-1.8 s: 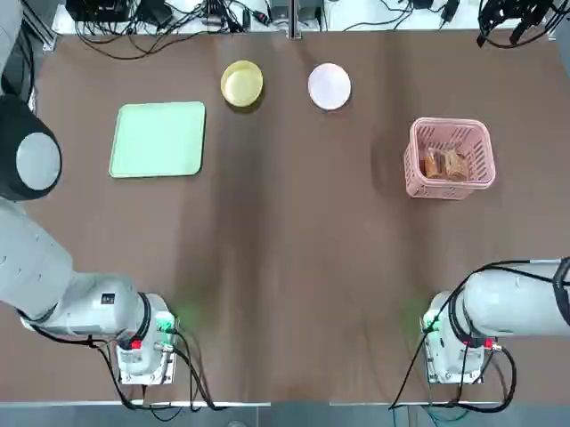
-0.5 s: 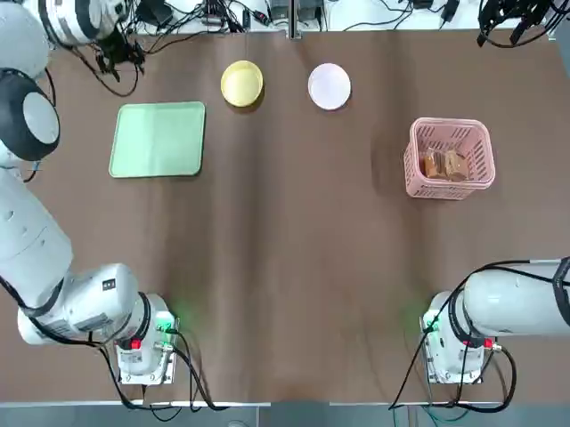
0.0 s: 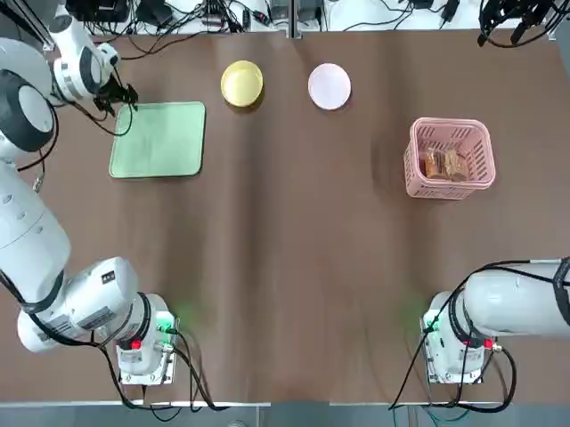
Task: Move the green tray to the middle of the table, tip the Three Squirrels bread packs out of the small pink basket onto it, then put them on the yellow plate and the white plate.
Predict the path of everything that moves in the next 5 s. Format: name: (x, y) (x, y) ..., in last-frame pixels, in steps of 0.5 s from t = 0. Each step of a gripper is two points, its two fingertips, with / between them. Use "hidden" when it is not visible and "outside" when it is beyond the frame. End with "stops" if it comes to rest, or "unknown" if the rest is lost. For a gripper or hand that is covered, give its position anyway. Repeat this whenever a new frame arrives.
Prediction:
green tray: (158, 140) (158, 140) (159, 140) (175, 143) (191, 146) (220, 167) (255, 182) (288, 178) stops
left gripper: (116, 118)/(136, 109) (110, 133)/(131, 125) (121, 134)/(126, 133) (133, 142)/(138, 140) (145, 149)/(149, 147) (175, 158)/(179, 155) (210, 164)/(214, 161) (240, 163)/(245, 160) (225, 141)/(239, 139) (187, 89)/(212, 84) (148, 41)/(173, 37)
right gripper: (480, 46)/(513, 44) (480, 46)/(513, 44) (481, 46)/(514, 44) (481, 47)/(514, 44) (482, 47)/(515, 45) (484, 48)/(517, 46) (485, 50)/(518, 48) (471, 65)/(503, 63) (441, 98)/(469, 94) (414, 131)/(440, 128) (400, 151)/(424, 149)

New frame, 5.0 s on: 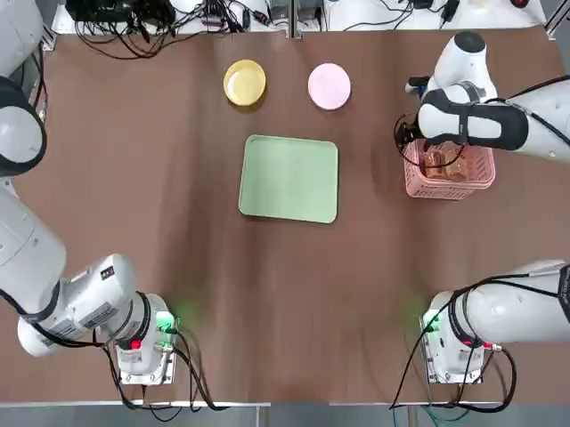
pink basket: (449, 157) (449, 157) (449, 157) (449, 157) (448, 147) (439, 117) (398, 102) (344, 114) (310, 125) (291, 132) (278, 136)
wrapped bread pack: (456, 165) (456, 165) (456, 165) (456, 165) (454, 152) (445, 124) (415, 117) (368, 135) (333, 149) (313, 157) (302, 160)
wrapped bread pack: (449, 163) (449, 163) (449, 163) (449, 163) (447, 151) (438, 122) (408, 115) (360, 131) (326, 145) (308, 151) (298, 154)
wrapped bread pack: (433, 164) (433, 164) (433, 164) (433, 164) (433, 151) (426, 120) (392, 108) (343, 122) (313, 137) (301, 144) hidden
right gripper: (400, 151)/(424, 149) (396, 161)/(420, 158) (401, 163)/(417, 161) (407, 165)/(415, 163) (411, 154)/(416, 152) (405, 119)/(410, 117) (368, 101)/(373, 99) (318, 109)/(323, 107) (286, 116)/(291, 114) (270, 117)/(274, 116) (262, 116)/(266, 117)

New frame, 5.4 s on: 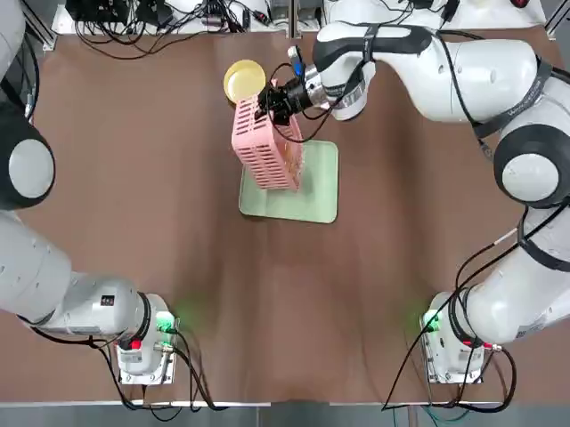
pink basket: (267, 139) (260, 136) (255, 136) (256, 138) (257, 141) (258, 141) (260, 139) (265, 138) (263, 141) (258, 135) (254, 124)
wrapped bread pack: (292, 163) (286, 162) (280, 164) hidden hidden hidden (301, 173) (314, 180) (323, 185) stops
wrapped bread pack: (289, 156) (284, 155) hidden hidden hidden hidden (290, 173) (293, 175) stops
right gripper: (256, 116)/(259, 118) (251, 114)/(254, 117) (248, 117)/(252, 122) (253, 122)/(256, 126) (257, 126)/(260, 131) (262, 128)/(264, 133) (266, 127)/(268, 132) (272, 126)/(274, 132) (272, 129)/(273, 134) (268, 125)/(270, 130) (266, 115)/(266, 120)

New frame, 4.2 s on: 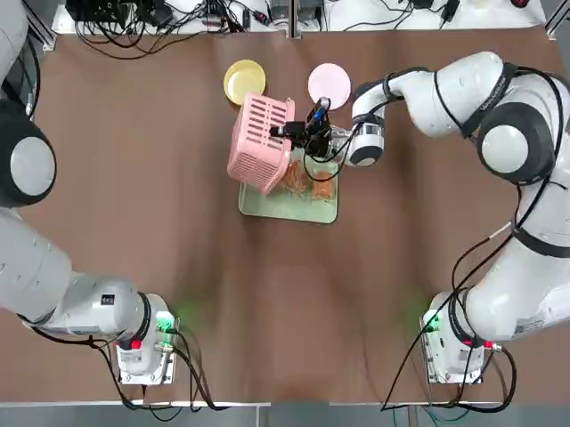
pink basket: (261, 142) (256, 131) (252, 119) (248, 108) (246, 102) (244, 97) (237, 84) (262, 69) (307, 75) (370, 84) (442, 108)
wrapped bread pack: hidden hidden hidden (261, 152) (262, 146) (263, 140) (263, 138) (263, 138) (263, 138) (263, 138) hidden
left gripper: outside outside outside outside outside outside outside (141, 57)/(167, 56) (166, 82)/(191, 82) (220, 130)/(246, 130) (258, 165)/(283, 163)
right gripper: (270, 131)/(272, 136) (267, 121)/(268, 126) (265, 111)/(265, 116) (262, 101)/(262, 106) (259, 95)/(259, 100) (257, 89)/(257, 95) (250, 67)/(251, 72) (271, 41)/(273, 46) (310, 43)/(314, 47) (364, 67)/(369, 69) (422, 102)/(427, 101)

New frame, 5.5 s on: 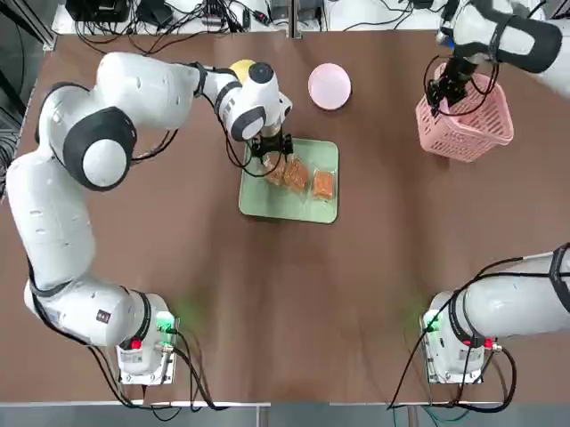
pink basket: (464, 114) (461, 124) (458, 134) stops
wrapped bread pack: (275, 169) (275, 172) (274, 175) (267, 182) (258, 186) stops
left gripper: (263, 164)/(287, 161) (262, 167)/(287, 165) (262, 169)/(287, 168) (255, 176)/(280, 176) (248, 179)/(272, 179) (255, 167)/(280, 166) (273, 148)/(297, 145) (289, 138)/(314, 133) (302, 144)/(325, 137) (312, 156)/(334, 148) (317, 166)/(338, 158)
right gripper: (433, 114)/(438, 112) (425, 124)/(436, 125) (417, 134)/(433, 138) (437, 76)/(461, 80) (468, 28)/(500, 28) (483, 16)/(518, 15) stops

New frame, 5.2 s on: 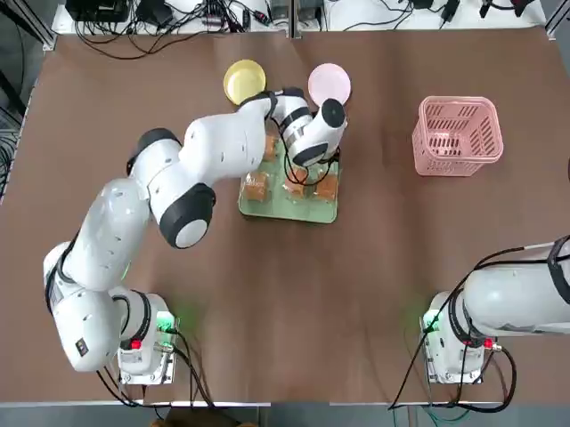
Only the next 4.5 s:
wrapped bread pack: (326, 187) (325, 194) (322, 201) stops
wrapped bread pack: (296, 182) (294, 189) (292, 193) (292, 193) (292, 193) (292, 193) (292, 193) (293, 195) (293, 195) (295, 186)
left gripper: (318, 169)/(338, 162) (319, 183)/(338, 176) (320, 189)/(339, 182) (318, 182)/(340, 176) (294, 158)/(318, 157) (278, 173)/(303, 173) (279, 185)/(304, 174) (281, 200)/(303, 185) (284, 201)/(302, 189) (286, 191)/(302, 180)

